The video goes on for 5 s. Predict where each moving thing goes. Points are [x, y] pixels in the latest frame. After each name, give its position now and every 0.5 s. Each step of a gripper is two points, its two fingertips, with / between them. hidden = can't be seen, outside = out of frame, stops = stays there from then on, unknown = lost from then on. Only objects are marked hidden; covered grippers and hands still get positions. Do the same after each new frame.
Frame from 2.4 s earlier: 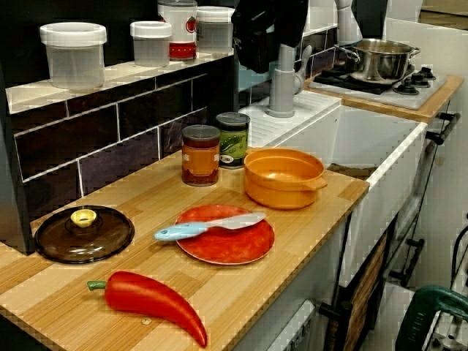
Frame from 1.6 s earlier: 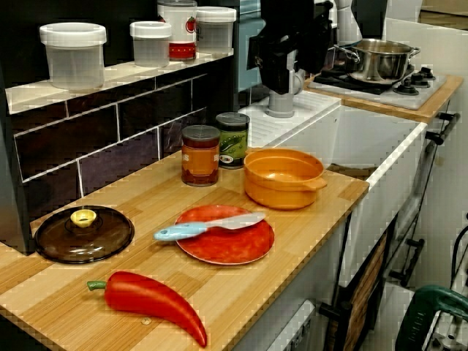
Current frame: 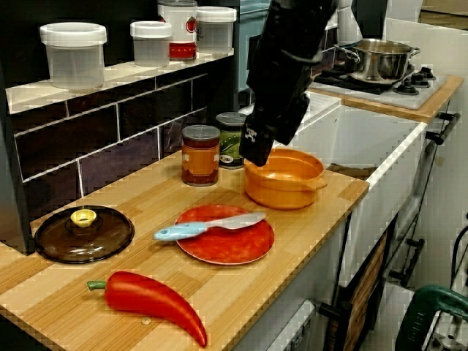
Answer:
orange pot: [284, 178] [284, 178] [284, 178] [284, 178] [284, 178] [284, 178] [284, 169] [284, 146] [284, 123] [275, 106] [227, 111]
black robot gripper: [253, 162]/[282, 142] [253, 170]/[281, 148] [254, 177]/[280, 154] [252, 187]/[278, 163] [248, 200]/[274, 173] [249, 205]/[269, 183] [251, 197]/[264, 181] [251, 176]/[263, 162] [252, 155]/[263, 143] [243, 140]/[253, 128] [198, 146]/[209, 134]

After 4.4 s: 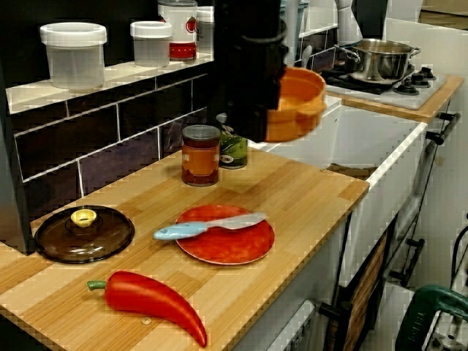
orange pot: [284, 105] [237, 110] [204, 116] [193, 123] [183, 130] [174, 132] [165, 133] [170, 143] [172, 149] [170, 150] [167, 151]
black robot gripper: [252, 139]/[262, 127] [207, 145]/[218, 133] [176, 151]/[188, 138] [166, 158]/[179, 144] [156, 165]/[170, 150] [151, 169]/[165, 153] [145, 173]/[159, 156] [150, 184]/[164, 167] [153, 190]/[166, 173] [151, 190]/[163, 173] [148, 189]/[161, 173]

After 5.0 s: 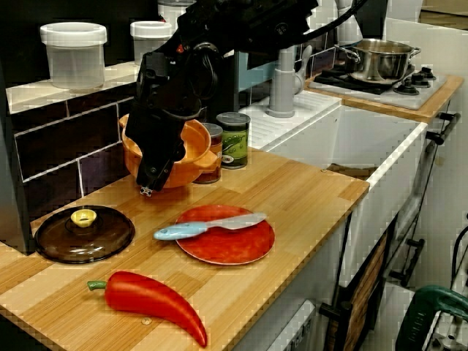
orange pot: [167, 151] [166, 172] [165, 184] stops
black robot gripper: [148, 189]/[161, 173] [148, 204]/[165, 180] [154, 210]/[173, 180] [168, 202]/[187, 170] [182, 195]/[200, 159] [205, 189]/[221, 154] [223, 187]/[237, 152] [230, 190]/[245, 155] [238, 192]/[252, 157] [234, 202]/[247, 169] [229, 212]/[242, 181]

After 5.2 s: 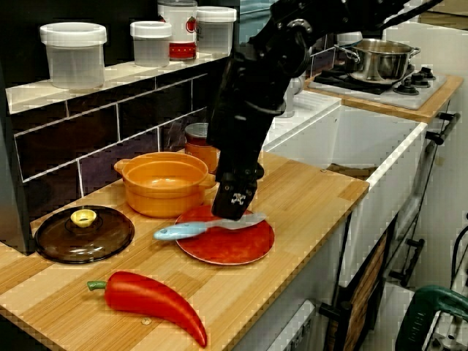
knife with blue handle: [210, 226] [210, 226] [210, 226] [210, 225] [211, 222] [214, 214] [223, 190] [232, 166] [267, 144] [276, 155] [284, 165]
black robot gripper: [227, 216]/[240, 186] [227, 225]/[237, 193] [227, 234]/[234, 201] [227, 240]/[231, 208] [225, 236]/[229, 213] [226, 228]/[229, 213] [234, 204]/[238, 189] [243, 180]/[247, 166] [273, 158]/[276, 145] [281, 169]/[285, 155] [289, 180]/[293, 166]

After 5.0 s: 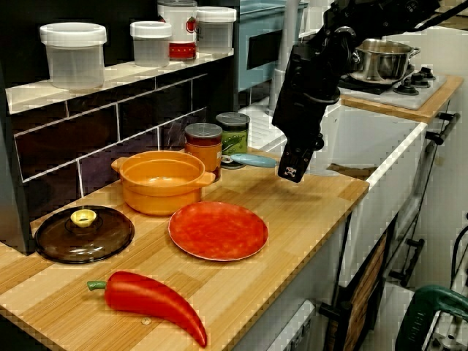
knife with blue handle: [284, 165] [283, 180] [281, 194] [280, 200] stops
black robot gripper: [289, 180]/[293, 166] [285, 192]/[290, 177] [281, 205]/[287, 189] [271, 197]/[282, 178] [258, 174]/[275, 153] [248, 155]/[269, 132] [249, 149]/[271, 127] [252, 143]/[276, 122] [257, 137]/[282, 117] [258, 142]/[283, 125] [256, 146]/[281, 130]

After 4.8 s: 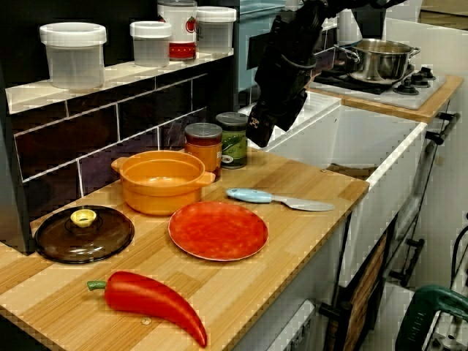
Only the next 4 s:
green-labelled can: [232, 140] [232, 140] [232, 140] [231, 140] [230, 139] [227, 138] [225, 137] [222, 136] [219, 135]
black robot gripper: [258, 145]/[283, 129] [253, 147]/[278, 132] [247, 148]/[272, 134] [242, 150]/[266, 135] [236, 149]/[260, 135] [233, 150]/[256, 135] [232, 151]/[254, 137] [231, 151]/[251, 139] [233, 151]/[247, 144]

